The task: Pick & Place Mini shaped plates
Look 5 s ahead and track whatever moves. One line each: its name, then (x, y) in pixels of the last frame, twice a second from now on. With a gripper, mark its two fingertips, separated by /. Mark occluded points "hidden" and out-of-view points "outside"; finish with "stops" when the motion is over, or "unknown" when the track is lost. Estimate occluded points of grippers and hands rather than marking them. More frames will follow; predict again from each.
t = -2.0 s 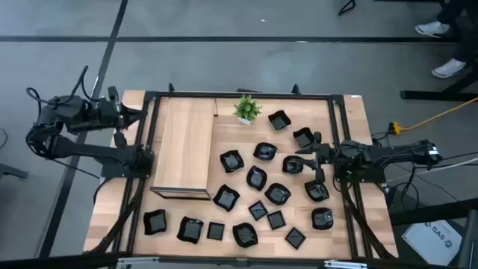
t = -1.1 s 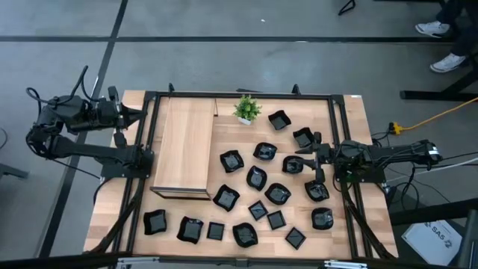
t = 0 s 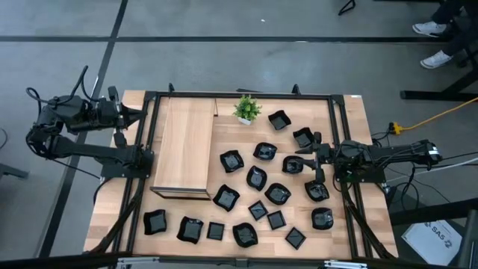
robot's right gripper: (295, 161)/(295, 154) (295, 158)/(295, 152) (294, 150)/(295, 144) (285, 146)/(286, 139) (275, 135)/(276, 128) (281, 126)/(281, 120) (283, 131)/(282, 125) stops

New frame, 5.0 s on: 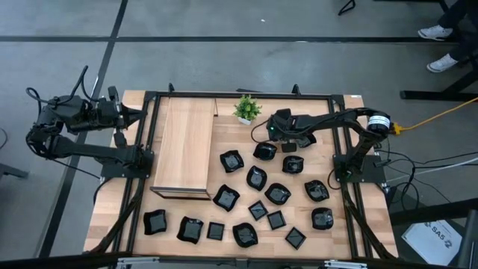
black wavy mini plate: (279, 120) hidden (279, 109) (274, 92) (254, 81) (228, 89) (211, 98) (198, 110) (197, 114) stops
robot's right gripper: (283, 131)/(282, 127) (279, 127)/(278, 124) (281, 122)/(281, 122) (273, 101)/(273, 101) (252, 92)/(252, 92) (229, 101)/(229, 101) (212, 111)/(212, 111) (203, 122)/(203, 121) (202, 125)/(202, 124) (203, 122)/(202, 121) (201, 121)/(200, 120)

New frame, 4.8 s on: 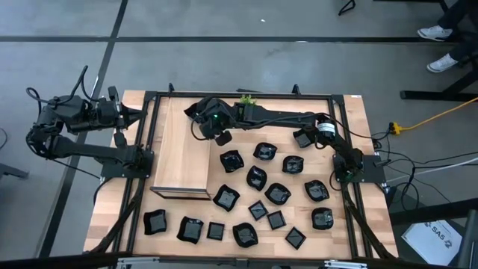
robot's right gripper: (202, 122)/(201, 120) (200, 123)/(200, 121) (201, 123)/(200, 121) (202, 127)/(198, 118) (211, 142)/(206, 132) (230, 153)/(226, 141) (249, 159)/(247, 146) (259, 165)/(259, 153) (262, 166)/(265, 155) stops

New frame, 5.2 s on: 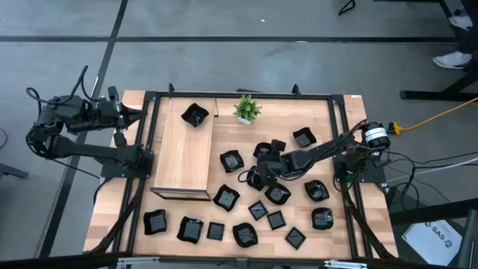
black rounded mini plate: (264, 151) (264, 150) (262, 149) (260, 147) (247, 142) (235, 137) (223, 137) (211, 145) (203, 149) (199, 148) (199, 144)
robot's right gripper: (263, 162)/(265, 156) (263, 160)/(264, 158) (262, 159)/(262, 158) (258, 155)/(259, 155) (247, 151)/(247, 151) (235, 147)/(235, 147) (226, 149)/(226, 149) (214, 157)/(214, 156) (206, 161)/(206, 161) (203, 158)/(203, 157) (203, 153)/(203, 152)

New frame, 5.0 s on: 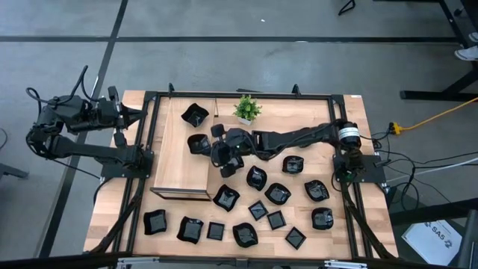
robot's right gripper: (203, 153)/(203, 152) (204, 154)/(204, 152) (205, 155)/(203, 148) (214, 153)/(213, 147) (212, 146)/(212, 145) (212, 142)/(212, 142) (210, 147)/(210, 146) (205, 148)/(205, 148) (220, 169)/(220, 168) (231, 183)/(230, 182) (252, 163)/(252, 161)

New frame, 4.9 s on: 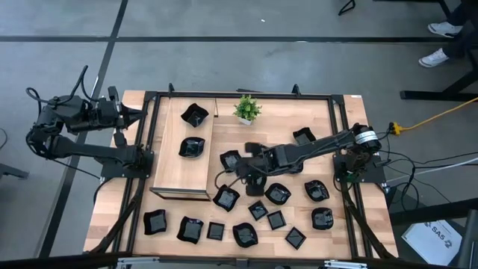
robot's right gripper: (243, 170)/(243, 169) (257, 163)/(259, 156) (261, 163)/(263, 157) (259, 161)/(260, 155) (255, 159)/(257, 154) (257, 159)/(259, 154) (262, 160)/(264, 155) (262, 157)/(262, 156) (257, 155)/(257, 155) (251, 159)/(251, 159) (239, 171)/(239, 171)

